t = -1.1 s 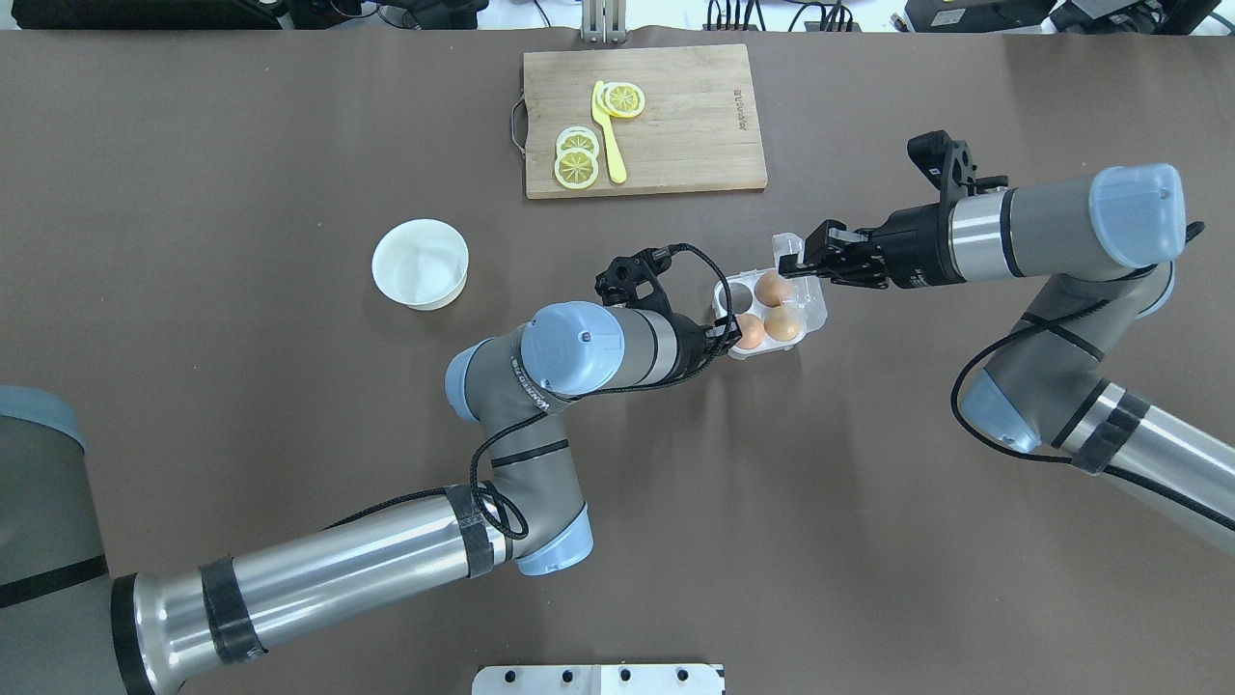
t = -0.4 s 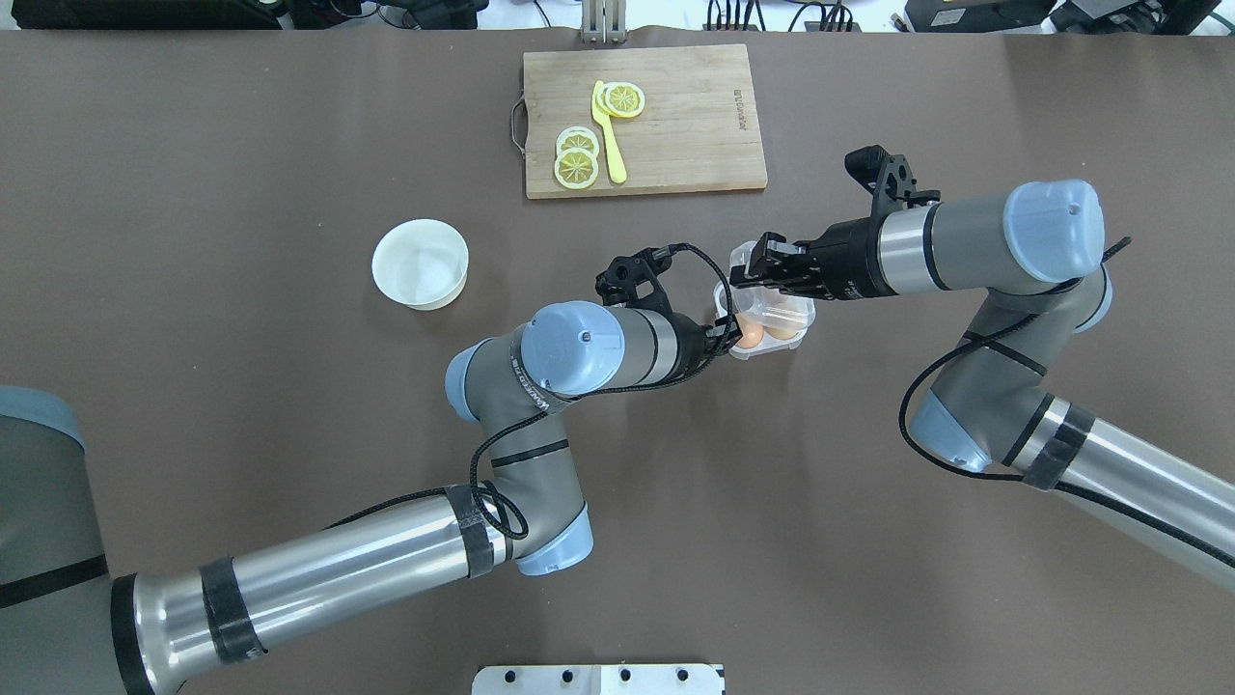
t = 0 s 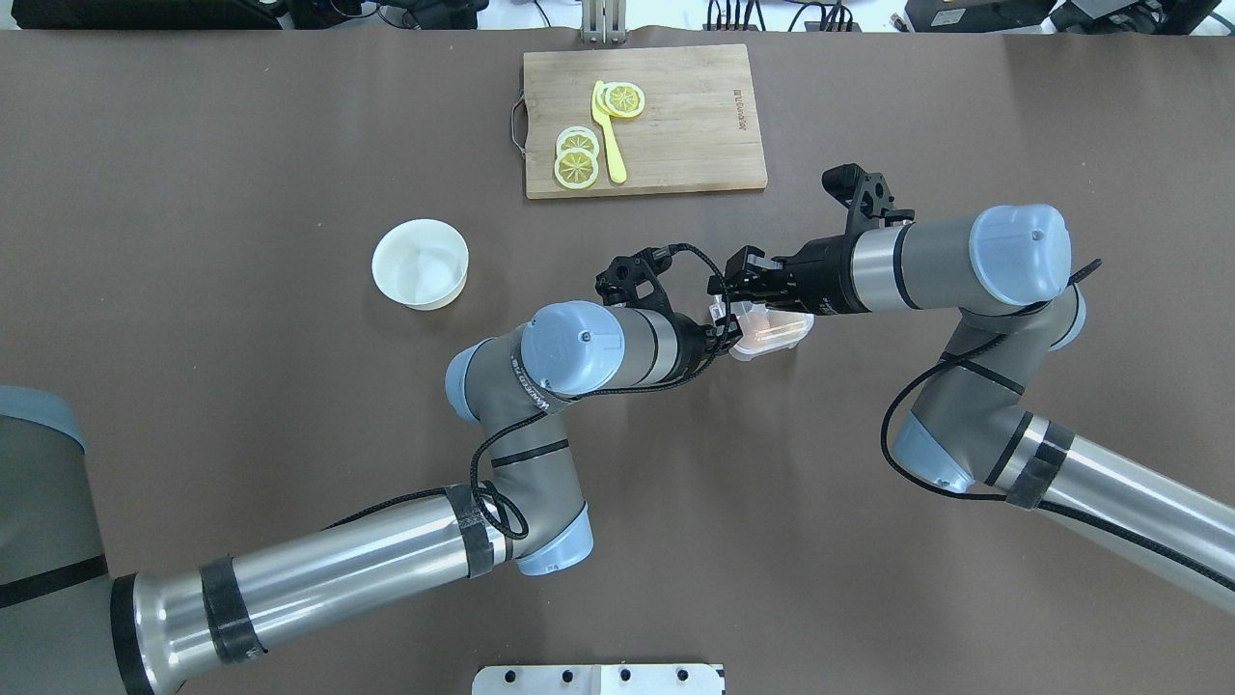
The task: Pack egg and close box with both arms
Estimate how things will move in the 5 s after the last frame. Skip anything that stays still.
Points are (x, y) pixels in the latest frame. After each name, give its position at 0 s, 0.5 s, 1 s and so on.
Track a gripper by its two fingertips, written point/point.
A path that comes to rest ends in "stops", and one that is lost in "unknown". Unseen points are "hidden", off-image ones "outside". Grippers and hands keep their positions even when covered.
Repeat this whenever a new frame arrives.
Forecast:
robot's left gripper: (729, 344)/(729, 344) (729, 344)/(729, 344) (717, 332)/(717, 332) (607, 310)/(622, 305) (453, 260)/(510, 239) (238, 242)/(302, 243) (18, 216)/(84, 240) outside outside outside outside
robot's right gripper: (717, 289)/(724, 293) (702, 279)/(744, 300) (700, 260)/(753, 288) (729, 231)/(784, 264) (821, 188)/(879, 226) (1004, 218)/(1066, 235) (1232, 260)/outside outside outside outside outside

